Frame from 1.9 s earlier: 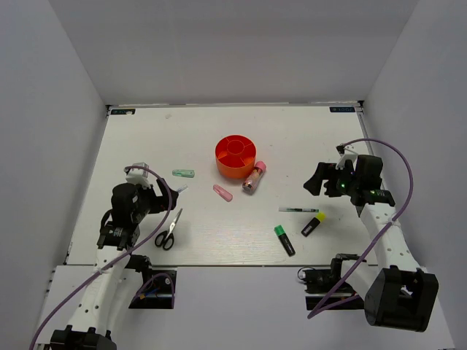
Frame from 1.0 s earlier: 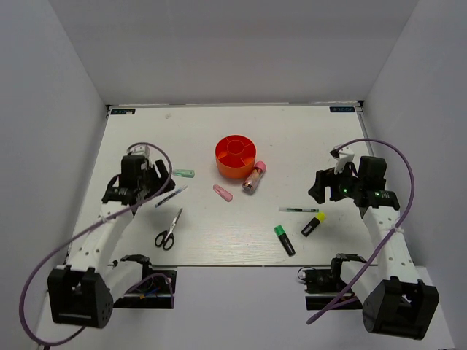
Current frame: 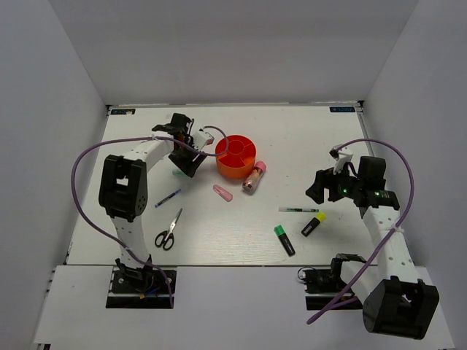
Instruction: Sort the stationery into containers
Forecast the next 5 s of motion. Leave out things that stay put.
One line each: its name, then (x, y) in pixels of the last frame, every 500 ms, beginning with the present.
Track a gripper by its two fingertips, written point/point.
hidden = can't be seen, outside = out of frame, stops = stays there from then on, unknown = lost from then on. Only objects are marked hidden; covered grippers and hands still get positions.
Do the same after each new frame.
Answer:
green translucent correction tape: (183, 173) (183, 172) (180, 173) (192, 158) (215, 141) (225, 137) (225, 138) hidden (223, 154) (223, 154) hidden
robot's left gripper: (183, 166)/(192, 176) (185, 168)/(191, 175) (182, 171)/(186, 174) (188, 146)/(194, 147) (219, 141)/(224, 140) (223, 132)/(228, 133) (221, 135)/(227, 136) (219, 137)/(227, 139) (203, 152)/(213, 150) (213, 196)/(223, 189) (220, 197)/(229, 188)
robot's right gripper: (307, 191)/(323, 185) (307, 191)/(324, 185) (308, 191)/(325, 185) (315, 189)/(315, 189) stops

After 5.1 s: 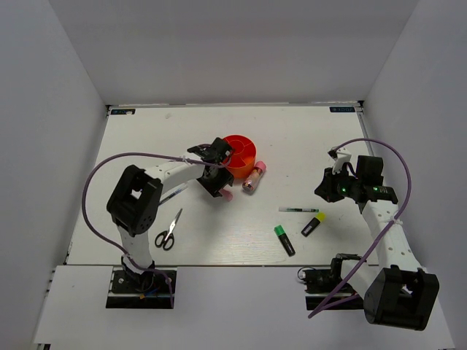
pink translucent correction tape: (223, 192) (223, 192) (223, 192) (220, 195) (212, 187) (207, 164) hidden hidden (224, 133) (223, 142) (224, 145)
robot's left gripper: (221, 195)/(230, 186) (220, 197)/(229, 189) (220, 197)/(229, 190) (217, 201)/(221, 197) (208, 196)/(213, 194) (209, 156)/(215, 157) (214, 140)/(220, 142) (219, 137)/(224, 138) (220, 139)/(226, 139) (220, 144)/(226, 144) (218, 145)/(227, 146)

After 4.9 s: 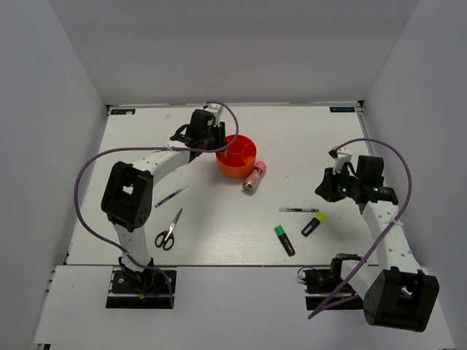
green pen with clear cap: (299, 210) (299, 210) (299, 210) (299, 210) (299, 210) (299, 210) (298, 208) (299, 204) (289, 168) (263, 134) (240, 114)
robot's left gripper: (218, 144)/(227, 145) (221, 145)/(221, 145) (177, 170)/(189, 168) (167, 204)/(189, 207) (162, 201)/(185, 205) (162, 201)/(184, 205) (161, 201)/(184, 204) (160, 201)/(183, 204) (159, 201)/(182, 204) (157, 203)/(180, 207) (156, 203)/(179, 207)
robot's right gripper: (316, 190)/(317, 190) (314, 191)/(320, 189) (315, 191)/(319, 189) (297, 206)/(300, 195) (293, 208)/(294, 198) (292, 211)/(292, 201) (290, 208)/(290, 208) (291, 203)/(291, 203) (282, 169)/(282, 169) (257, 126)/(258, 126) (236, 108)/(236, 108)

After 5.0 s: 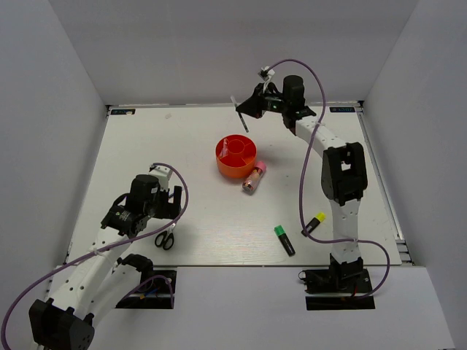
green pen with clear cap: (239, 114) (233, 120) (233, 132) (230, 137) stops
blue pen with clear cap: (171, 196) (171, 196) (171, 196) (171, 196) (171, 196) (171, 196) (171, 196) (172, 196) (172, 197) (184, 171) (210, 136)
robot's left gripper: (156, 203)/(179, 207) (156, 203)/(179, 207) (156, 203)/(179, 207) (156, 203)/(179, 208) (158, 198)/(172, 199) (171, 189)/(182, 193) (175, 184)/(183, 188) (174, 191)/(181, 194) (175, 193)/(177, 194) (179, 185)/(179, 185) (211, 127)/(211, 127)
robot's right gripper: (236, 108)/(236, 108) (230, 114)/(230, 114) (231, 127)/(231, 126) (234, 134)/(237, 128) (247, 136)/(256, 127) (276, 181)/(276, 181) (281, 185)/(281, 185) (285, 183)/(285, 183) (288, 181)/(288, 181) (285, 188)/(294, 176) (290, 182)/(290, 182)

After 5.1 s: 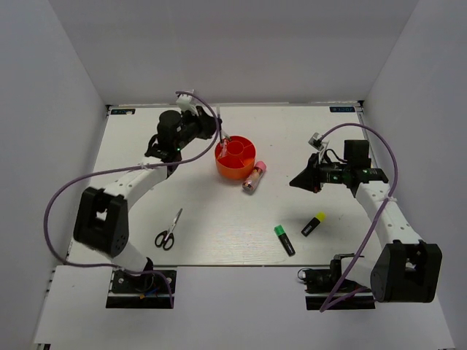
blue pen with clear cap: (220, 128) (235, 113) (236, 117) (238, 127) (238, 134) stops
robot's left gripper: (219, 120)/(220, 120) (234, 108)/(235, 108) (236, 112)/(237, 112) (239, 120)/(239, 120) (237, 131)/(241, 131) (239, 126)/(248, 128) (232, 126)/(234, 127) (178, 202)/(194, 206) (174, 207)/(188, 210) stops
robot's right gripper: (289, 182)/(289, 182) (290, 183)/(290, 183) (291, 183)/(291, 183) (294, 181)/(294, 181) (296, 181)/(296, 181) (294, 185)/(301, 177) (303, 182)/(307, 179) (303, 187)/(315, 181) (318, 204)/(322, 201) (319, 222)/(316, 206) (318, 231)/(312, 216)

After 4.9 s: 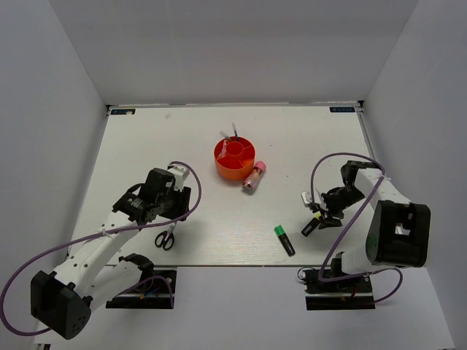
black highlighter with yellow cap: (313, 225) (313, 225) (313, 225) (310, 225) (295, 190) (271, 170) (247, 150) (243, 141) (245, 144) (246, 149) (244, 161)
robot's right gripper: (319, 228)/(313, 214) (314, 232)/(307, 219) (314, 234)/(308, 226) (313, 233)/(309, 228) (290, 194)/(290, 188) (253, 147)/(255, 143) (235, 143)/(237, 141) (242, 133)/(243, 130) (243, 140)/(244, 138) (244, 142)/(245, 139) (245, 146)/(248, 141)

